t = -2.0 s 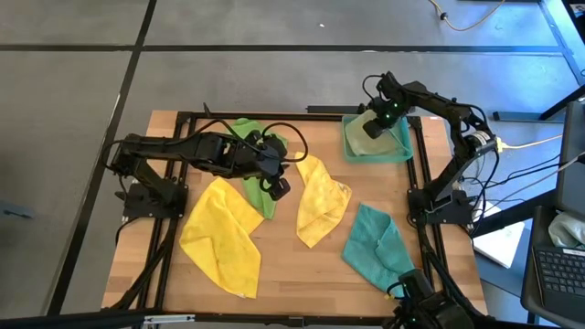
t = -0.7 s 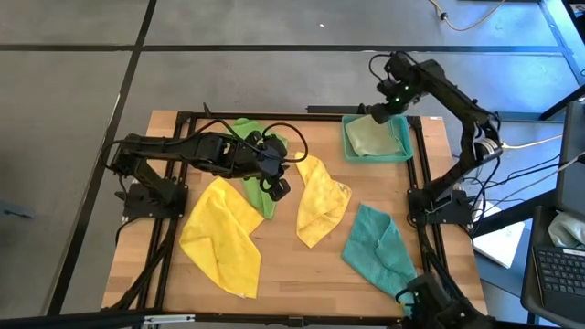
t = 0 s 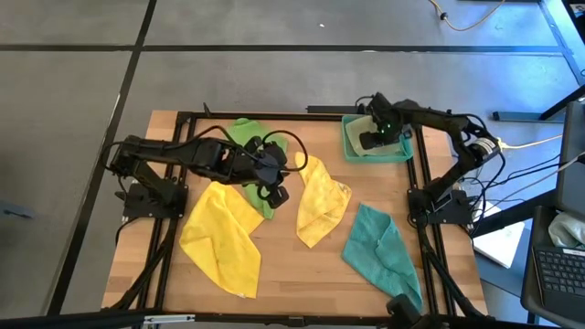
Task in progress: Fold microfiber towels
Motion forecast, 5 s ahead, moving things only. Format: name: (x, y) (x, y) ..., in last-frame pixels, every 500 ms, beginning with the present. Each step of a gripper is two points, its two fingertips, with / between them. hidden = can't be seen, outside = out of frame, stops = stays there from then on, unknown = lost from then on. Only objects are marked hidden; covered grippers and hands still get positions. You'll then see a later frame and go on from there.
pale green folded towel: (372, 136) (366, 143) (357, 145) (358, 146) (358, 146) (359, 147) (359, 147) (359, 147) (361, 143) (363, 135) (362, 135)
teal plastic basket: (377, 139) (370, 143) (361, 147) (361, 147) (361, 147) (361, 147) (361, 147) (361, 147) (362, 144) (364, 136) (363, 136)
robot's left gripper: (286, 169)/(288, 174) (280, 184)/(282, 189) (280, 178)/(282, 183) (281, 171)/(283, 176) stops
robot's right gripper: (378, 146)/(384, 145) (364, 157)/(370, 156) (341, 144)/(346, 145) (361, 115)/(365, 113) (376, 136)/(380, 134) (377, 145)/(380, 144) (375, 120)/(379, 118) (363, 167)/(366, 165) (356, 167)/(360, 168) (357, 163)/(360, 164) (323, 141)/(325, 139)

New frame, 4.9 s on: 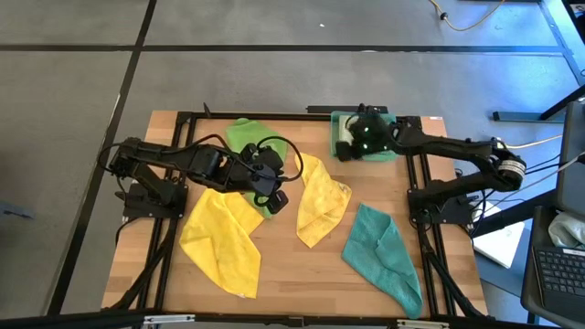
pale green folded towel: (362, 135) (362, 136) (367, 136) (376, 135) stops
teal plastic basket: (363, 136) (364, 137) (369, 137) (378, 137) stops
robot's left gripper: (283, 173)/(286, 178) (284, 173)/(287, 177) (284, 174)/(287, 178) (283, 174)/(286, 178) (275, 166)/(278, 170) (269, 182)/(272, 185) (258, 199)/(265, 203) (258, 207)/(268, 210) (263, 210)/(272, 212) (267, 213)/(274, 215) (271, 220)/(271, 220)
robot's right gripper: (332, 153)/(335, 153) (314, 138)/(316, 134) (333, 141)/(334, 138) (346, 135)/(347, 132) (328, 128)/(330, 125) (332, 133)/(333, 132) (354, 160)/(354, 158) (359, 178)/(359, 177) (358, 182)/(358, 181) (357, 181)/(358, 180) (356, 177)/(356, 175)

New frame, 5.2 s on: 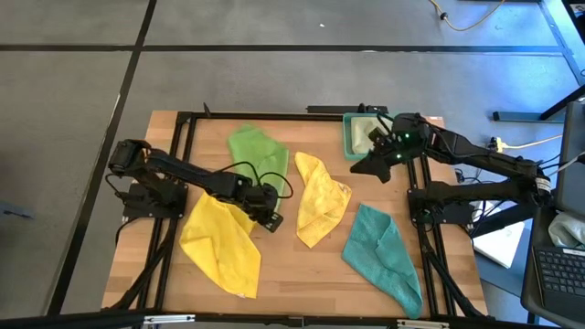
bright green towel: (259, 168) (266, 193) (263, 207) (262, 210) (262, 210) (262, 210) (261, 207) (260, 199) (259, 185) (261, 145) (262, 131)
robot's left gripper: (272, 222)/(272, 222) (260, 246)/(260, 246) (248, 264)/(248, 264) (243, 267)/(243, 267) (241, 271)/(241, 271) (241, 268)/(241, 268) (240, 267)/(240, 267) (229, 245)/(229, 245) (218, 185)/(218, 185) (207, 141)/(207, 141) (203, 124)/(203, 124)
robot's right gripper: (349, 171)/(350, 169) (310, 189)/(309, 186) (270, 205)/(268, 196) (262, 215)/(260, 206) (259, 212)/(257, 202) (261, 221)/(260, 216) (260, 217)/(260, 217) (279, 194)/(279, 194) (285, 156)/(285, 156) (288, 98)/(288, 98) (291, 96)/(291, 96)

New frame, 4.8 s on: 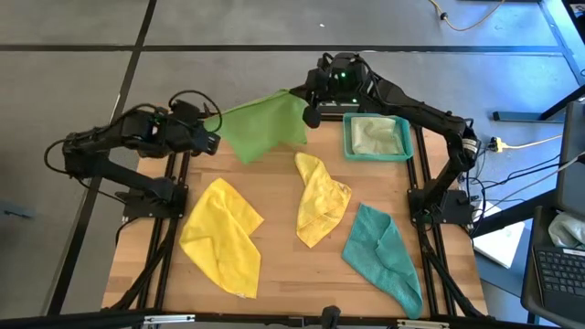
bright green towel: (261, 124) (264, 141) (288, 177) (303, 213) (308, 221) (311, 222) (314, 224) (326, 229) (343, 231) (374, 222) (374, 222)
small yellow towel: (320, 199) (320, 199) (320, 199) (320, 199) (320, 199) (320, 199) (320, 199) (334, 201) (352, 201) (378, 195) (378, 195)
teal towel: (383, 257) (383, 257) (383, 257) (383, 257) (383, 257) (383, 257) (383, 257) (388, 259) (394, 261) (404, 262) (404, 262)
robot's left gripper: (203, 123)/(203, 123) (213, 143)/(213, 143) (235, 191)/(235, 191) (256, 239)/(256, 239) (257, 235)/(257, 235) (244, 233)/(244, 233) (234, 248)/(234, 248) (229, 247)/(229, 247) (222, 228)/(222, 228) (222, 234)/(222, 234) (217, 266)/(216, 270)
robot's right gripper: (291, 90)/(291, 90) (297, 126)/(297, 125) (326, 191)/(326, 191) (351, 238)/(351, 238) (344, 222)/(344, 222) (350, 224)/(349, 223) (332, 215)/(331, 210) (325, 217)/(326, 212) (379, 220)/(378, 215) (379, 212)/(379, 207) (337, 213)/(336, 209)

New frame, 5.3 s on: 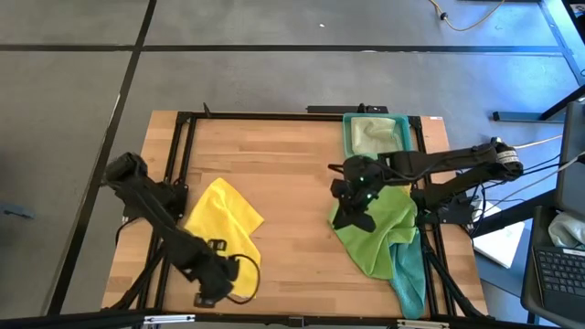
large yellow towel: (224, 238) (232, 237) (244, 237) (244, 237) (244, 236) (246, 231) (253, 224) (253, 224) (253, 224) (253, 224) (263, 222)
robot's left gripper: (221, 275)/(219, 285) (259, 286)/(259, 293) (313, 256)/(315, 261) (266, 223)/(266, 226) (259, 209)/(259, 209) (268, 179)/(268, 180) (281, 162)/(281, 162) (264, 204)/(264, 204) (242, 210)/(242, 210) (237, 226)/(237, 226) (233, 225)/(234, 225)
robot's right gripper: (335, 231)/(333, 226) (344, 238)/(343, 233) (354, 194)/(354, 188) (352, 197)/(352, 192) (354, 207)/(354, 202) (351, 200)/(352, 196) (348, 200)/(349, 196) (332, 214)/(332, 209) (291, 216)/(290, 210) (267, 212)/(267, 207) (288, 201)/(288, 196)

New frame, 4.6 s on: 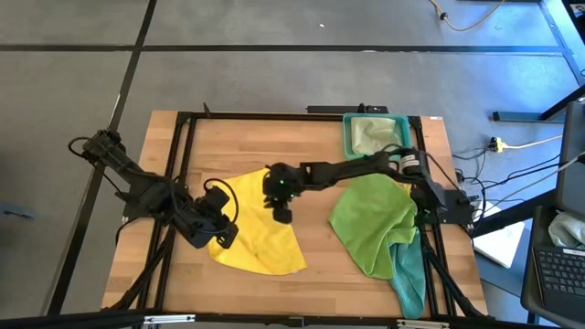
large yellow towel: (253, 224) (265, 221) (279, 217) (293, 212) stops
robot's left gripper: (236, 227)/(236, 227) (234, 222)/(234, 222) (234, 214)/(234, 214) (251, 228)/(254, 232) (256, 216)/(260, 221) (260, 225)/(263, 230) (271, 229)/(273, 235) (274, 224)/(277, 229) (273, 226)/(277, 232) (275, 230)/(277, 233) (276, 234)/(276, 234)
robot's right gripper: (265, 207)/(265, 202) (300, 201)/(300, 196) (323, 192)/(323, 190) (307, 210)/(307, 206) (333, 234)/(332, 226) (340, 244)/(339, 236) (343, 243)/(342, 236) (343, 243)/(341, 236) (342, 256)/(340, 247) (343, 270)/(341, 262) (339, 270)/(336, 262)

